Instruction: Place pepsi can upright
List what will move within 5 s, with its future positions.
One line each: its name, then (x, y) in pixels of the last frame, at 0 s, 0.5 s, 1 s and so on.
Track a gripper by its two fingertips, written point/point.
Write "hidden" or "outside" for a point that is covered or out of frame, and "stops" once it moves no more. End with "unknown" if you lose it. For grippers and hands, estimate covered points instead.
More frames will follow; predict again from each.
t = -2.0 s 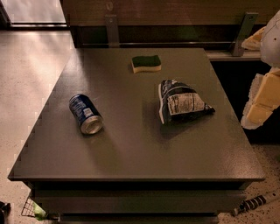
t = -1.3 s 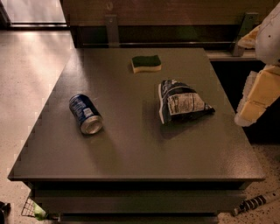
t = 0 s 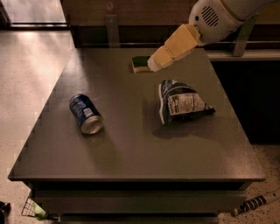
blue pepsi can: (86, 114) (86, 114) (86, 114) (86, 114) (86, 114) (86, 114) (86, 114) (86, 114) (87, 113) (89, 112) (91, 111)
robot gripper: (152, 67)/(198, 43) (140, 66)/(191, 46) (127, 65)/(185, 48) (112, 69)/(173, 54) (90, 82)/(151, 65) (75, 91)/(136, 73) (73, 93)/(134, 76) (71, 104)/(130, 87) (72, 110)/(123, 94) (75, 113)/(113, 100) (79, 116)/(104, 106)

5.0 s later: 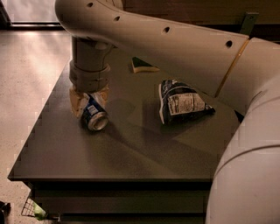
blue pepsi can: (91, 111) (91, 111) (91, 111) (96, 103) (98, 95) (92, 92) (87, 89) (80, 95) (79, 98) (84, 102) (86, 103)
robot gripper: (79, 116)/(104, 106) (78, 117)/(103, 107) (79, 116)/(104, 106) (84, 110)/(107, 98) (87, 102)/(104, 89) (81, 99)/(94, 86) (76, 95)/(85, 83) (70, 104)/(79, 86) (71, 110)/(80, 89) (76, 113)/(84, 93) (80, 115)/(86, 95)

